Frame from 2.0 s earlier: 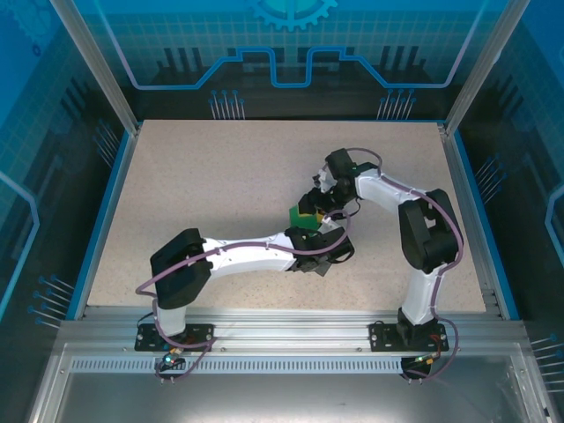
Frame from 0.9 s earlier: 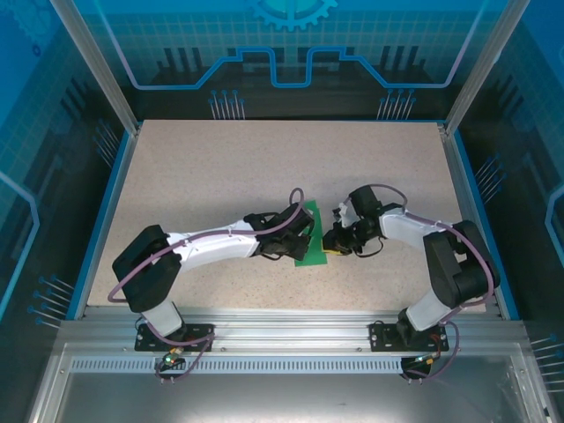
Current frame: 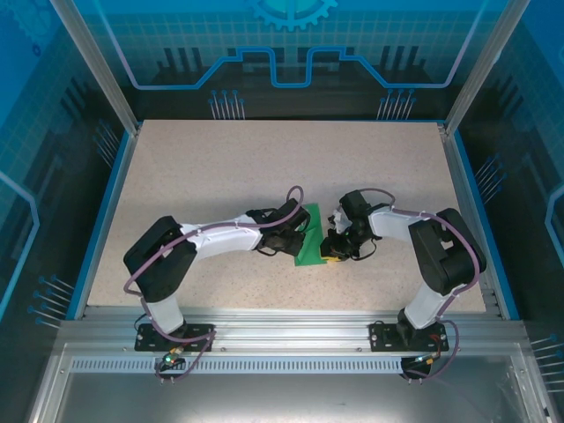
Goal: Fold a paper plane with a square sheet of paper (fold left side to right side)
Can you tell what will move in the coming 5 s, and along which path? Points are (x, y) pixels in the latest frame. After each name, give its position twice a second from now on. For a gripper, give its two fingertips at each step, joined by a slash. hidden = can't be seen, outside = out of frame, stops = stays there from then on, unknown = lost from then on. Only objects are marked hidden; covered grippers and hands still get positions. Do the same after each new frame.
robot's right gripper: (322, 257)/(325, 258) (322, 258)/(325, 259) (322, 257)/(325, 258) (321, 258)/(325, 258) (321, 258)/(325, 258) (321, 258)/(325, 259) (321, 257)/(325, 258) (315, 241)/(318, 243) (308, 231)/(311, 233) (306, 233)/(309, 235) (311, 239)/(314, 240)

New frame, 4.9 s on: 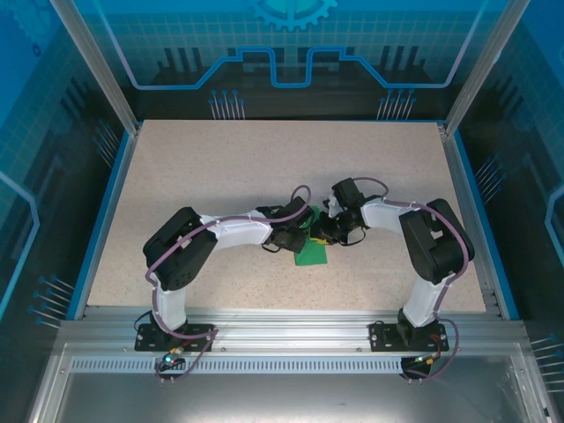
robot's left gripper: (293, 241)/(295, 242) (293, 241)/(295, 242) (293, 226)/(301, 229) (305, 242)/(313, 244) (303, 251)/(310, 253) (300, 255)/(307, 257) stops
robot's right gripper: (311, 238)/(314, 240) (312, 240)/(315, 242) (313, 241)/(316, 242) (313, 240)/(316, 242) (313, 240)/(316, 242) (313, 240)/(316, 242) (316, 238)/(316, 238) (308, 248)/(308, 248) (312, 244)/(312, 244) (328, 229)/(328, 229) (323, 229)/(323, 229)

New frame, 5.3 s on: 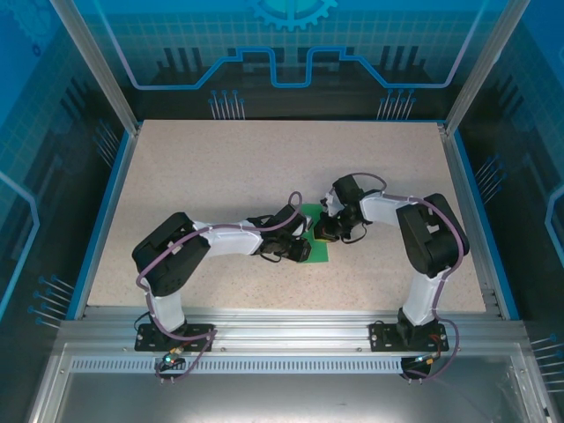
robot's left gripper: (300, 252)/(306, 254) (302, 251)/(308, 253) (308, 250)/(314, 252) (303, 255)/(308, 256) (294, 261)/(299, 263) (291, 263)/(296, 265) (304, 254)/(307, 255) (304, 255)/(307, 256) (300, 259)/(302, 259) (296, 262)/(298, 263) (286, 262)/(291, 264)

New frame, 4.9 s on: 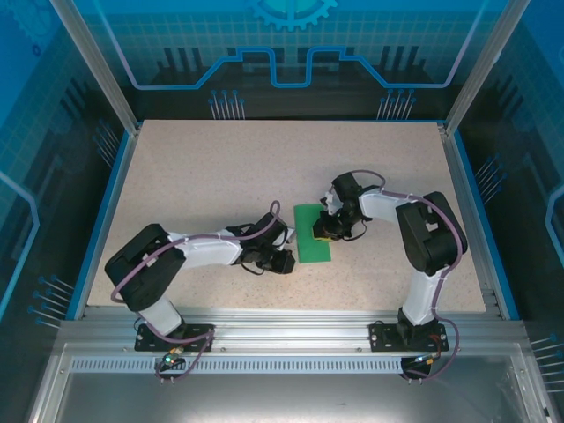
green paper sheet: (312, 234) (313, 232) (313, 231) (313, 231) (319, 207) (327, 160) (320, 161) (310, 167) (293, 197) (283, 219) (292, 231)
robot's left gripper: (288, 267)/(291, 268) (287, 245)/(297, 247) (296, 239)/(301, 239) (293, 236)/(301, 236) (272, 203)/(297, 202) (293, 184)/(309, 181) (308, 179)/(313, 177) (301, 183)/(304, 183) (289, 212)/(290, 212) (282, 230)/(283, 230) (296, 236)/(310, 243)
robot's right gripper: (315, 238)/(318, 239) (332, 219)/(345, 223) (327, 230)/(338, 234) (311, 233)/(316, 235) (325, 200)/(325, 200) (329, 166)/(329, 166) (319, 167)/(319, 168) (325, 166)/(328, 168) (367, 198)/(385, 202) (381, 213)/(401, 218) (378, 218)/(398, 222)

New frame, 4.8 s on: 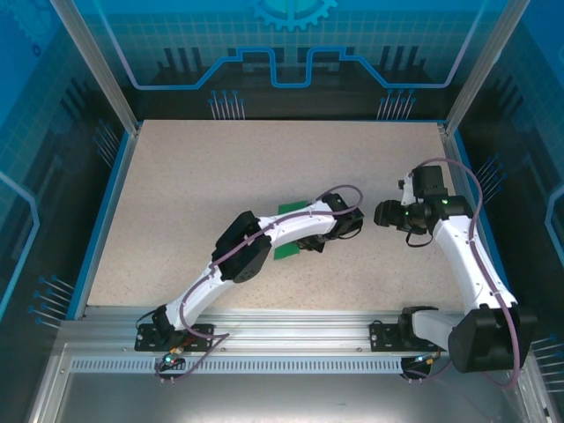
robot's left gripper: (290, 239)/(296, 242) (294, 213)/(317, 217) (251, 230)/(272, 222) (259, 231)/(277, 222) (266, 230)/(283, 221) (275, 235)/(290, 226) (282, 233)/(294, 224) (284, 233)/(291, 228) (286, 237)/(287, 236) stops
robot's right gripper: (379, 218)/(400, 222) (362, 213)/(379, 219) (301, 215)/(315, 217) (293, 210)/(307, 211) (294, 212)/(308, 213) (294, 212)/(308, 213) (294, 212)/(308, 213) (294, 212)/(308, 213) (295, 207)/(310, 207) (310, 224)/(327, 219) (295, 260)/(311, 245)

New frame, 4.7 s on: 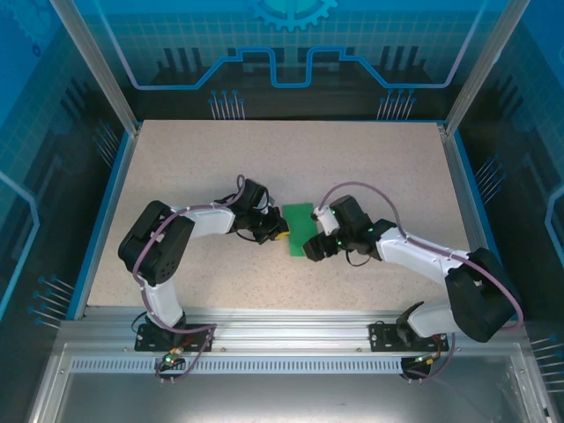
robot's left gripper: (288, 233)/(288, 233) (288, 235)/(288, 235) (288, 233)/(289, 233) (290, 233)/(290, 233) (289, 234)/(290, 234) (288, 235)/(288, 235) (272, 227)/(280, 221) (296, 216)/(300, 213) (300, 221)/(304, 219) stops
robot's right gripper: (307, 248)/(323, 237) (292, 261)/(307, 245) (293, 260)/(308, 244) (289, 266)/(304, 245) (292, 256)/(300, 245) (297, 252)/(297, 252) (295, 256)/(295, 256) (298, 255)/(298, 255) (300, 254)/(300, 254) (305, 248)/(305, 248) (311, 246)/(311, 246)

